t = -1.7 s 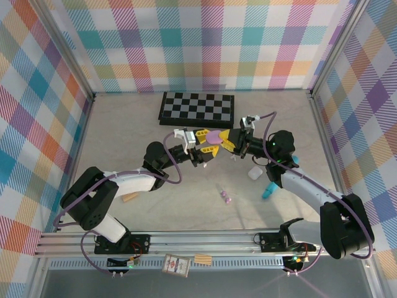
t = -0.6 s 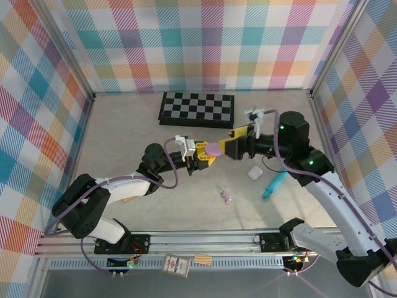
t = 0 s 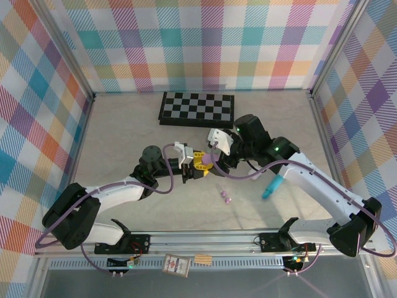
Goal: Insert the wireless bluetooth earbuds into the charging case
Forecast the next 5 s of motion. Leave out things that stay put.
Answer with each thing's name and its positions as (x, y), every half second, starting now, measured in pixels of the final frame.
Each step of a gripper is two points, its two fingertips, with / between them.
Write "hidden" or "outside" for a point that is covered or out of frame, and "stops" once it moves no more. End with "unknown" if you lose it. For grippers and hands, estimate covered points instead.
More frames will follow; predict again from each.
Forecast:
purple charging case: (210, 159) (209, 159) (209, 159) (201, 147) (196, 141) (192, 139) stops
robot's left gripper: (210, 160)/(211, 167) (209, 159)/(211, 166) (209, 160)/(210, 167) (200, 150)/(202, 156) (194, 143)/(197, 149) stops
robot's right gripper: (209, 165)/(216, 142) (210, 160)/(219, 138) (212, 145)/(227, 125) (231, 137)/(249, 129) (225, 175)/(242, 178) (215, 184)/(230, 187) (215, 189)/(229, 192) (215, 200)/(229, 201) (215, 196)/(229, 196) (213, 198)/(225, 197) (217, 204)/(226, 203)

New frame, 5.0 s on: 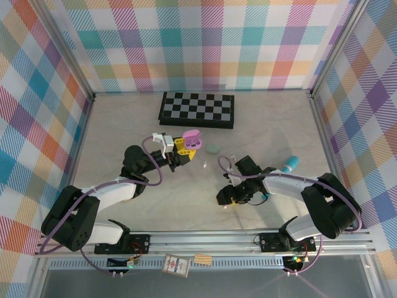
purple charging case: (192, 140) (192, 140) (192, 140) (197, 143) (203, 147) (209, 151) (212, 153) (213, 154) (213, 153) (212, 149) (201, 142)
purple earbud: (225, 206) (225, 206) (225, 206) (230, 196) (236, 183) (228, 167) (218, 159) hidden hidden (210, 152) (199, 145)
robot's left gripper: (192, 142)/(194, 149) (192, 142)/(194, 149) (192, 143)/(194, 149) (193, 143)/(196, 149) (201, 149)/(204, 155) (207, 152)/(210, 158) (210, 155)/(213, 162) (210, 156)/(213, 163) (211, 155)/(213, 161) (208, 151)/(212, 157) (199, 145)/(202, 150)
robot's right gripper: (217, 204)/(226, 203) (220, 203)/(226, 204) (223, 203)/(226, 203) (230, 190)/(234, 191) (243, 181)/(246, 182) (230, 162)/(233, 163) (215, 152)/(218, 153) (210, 153)/(213, 154) (208, 153)/(213, 154) (215, 157)/(225, 159) (224, 178)/(235, 180)

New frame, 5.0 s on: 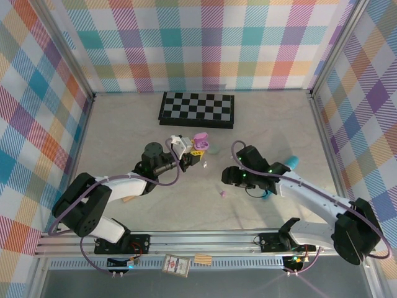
purple charging case: (201, 142) (200, 141) (198, 140) (193, 136) (184, 131) (183, 129) (179, 127) (164, 120) stops
purple earbud: (199, 145) (198, 144) (196, 143) (191, 140) (183, 135) (182, 133) (178, 131) (163, 124) stops
purple earbud: (223, 194) (222, 194) (220, 194) (219, 194) (218, 194) (218, 196) (218, 197) hidden (212, 205) (213, 205) (215, 202)
robot's left gripper: (199, 145)/(202, 150) (197, 143)/(201, 148) (197, 143)/(201, 149) (192, 140)/(196, 145) (182, 135)/(186, 139) (182, 134)/(186, 138) (180, 132)/(185, 137) (161, 124)/(166, 127) stops
robot's right gripper: (224, 178)/(235, 180) (218, 187)/(228, 191) (214, 192)/(223, 195) (209, 185)/(219, 186) (208, 189)/(218, 187) (209, 196)/(218, 194) (212, 194)/(221, 189) (213, 197)/(219, 191) (213, 198)/(217, 192) (216, 196)/(219, 192) (217, 194)/(219, 191)

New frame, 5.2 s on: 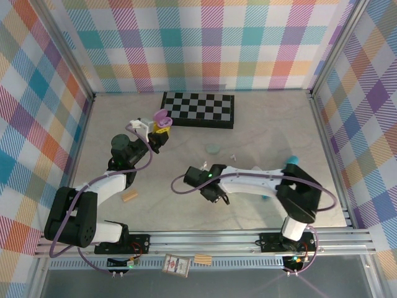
purple charging case: (163, 119) (181, 130) (184, 132) (183, 132) (183, 132) (183, 132) (183, 132) (183, 132) (183, 132) (183, 132) (189, 137)
purple earbud: (163, 123) (180, 135) (182, 137) (181, 136) (181, 136) (181, 136) (181, 136) (181, 136) (181, 136) (181, 136) (186, 141)
purple earbud: (216, 200) (222, 193) (224, 192) (226, 194) (226, 194) (226, 194) (227, 193) (227, 193) (227, 193) (227, 192) hidden
robot's left gripper: (163, 124)/(168, 127) (181, 135)/(185, 140) (184, 138)/(188, 143) (182, 136)/(186, 141) (182, 136)/(185, 141) (182, 136)/(185, 141) (182, 136)/(185, 141) (182, 136)/(185, 141) (182, 136)/(185, 141) (182, 136)/(186, 140) (186, 139)/(189, 145)
robot's right gripper: (216, 190)/(219, 187) (216, 167)/(220, 165) (217, 172)/(225, 170) (220, 184)/(230, 185) (221, 189)/(229, 193) (224, 191)/(228, 193) (222, 189)/(229, 191) (222, 187)/(228, 188) (222, 189)/(227, 190) (223, 190)/(227, 190) (218, 169)/(221, 169)

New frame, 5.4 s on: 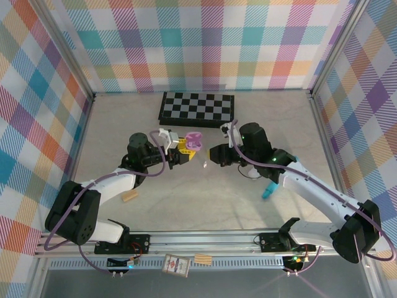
robot's left gripper: (193, 145)/(195, 151) (198, 149)/(199, 155) (198, 149)/(199, 156) (198, 149)/(199, 155) (198, 149)/(199, 155) (198, 148)/(199, 154) (196, 146)/(198, 152) (195, 144)/(197, 150) (192, 135)/(195, 142) (194, 138)/(196, 144) (194, 138)/(196, 145)
robot's right gripper: (208, 153)/(210, 152) (202, 146)/(204, 145) (200, 145)/(202, 144) (199, 145)/(203, 143) (200, 145)/(206, 143) (204, 140)/(215, 137) (201, 129)/(216, 130) (206, 137)/(220, 140) (201, 133)/(205, 141) (206, 131)/(211, 139) (193, 137)/(196, 142)

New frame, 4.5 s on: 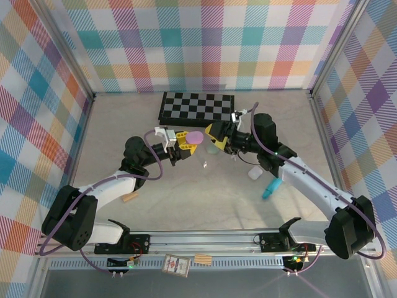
purple charging case: (195, 138) (194, 138) (203, 135) (239, 139) (237, 141) (238, 143) (238, 143) (238, 143) (238, 143) hidden hidden
white charging case: (255, 173) (255, 173) (255, 173) (255, 173) (255, 173) (255, 173) hidden hidden hidden (211, 159) (208, 159)
robot's left gripper: (194, 138)/(196, 144) (194, 138)/(196, 145) (192, 133)/(199, 152) (201, 146)/(209, 167) (207, 151)/(214, 172) (207, 148)/(216, 168) (207, 146)/(216, 167) (207, 146)/(216, 167) (200, 144)/(213, 160) (185, 138)/(198, 137) (197, 161)/(205, 159)
robot's right gripper: (206, 131)/(211, 139) (193, 137)/(196, 142) (204, 135)/(206, 137) (238, 141)/(241, 144) (234, 136)/(243, 141) (244, 151)/(262, 157) (250, 171)/(264, 178) (251, 173)/(261, 177) (240, 167)/(249, 168) (214, 165)/(221, 159) (208, 168)/(213, 159)

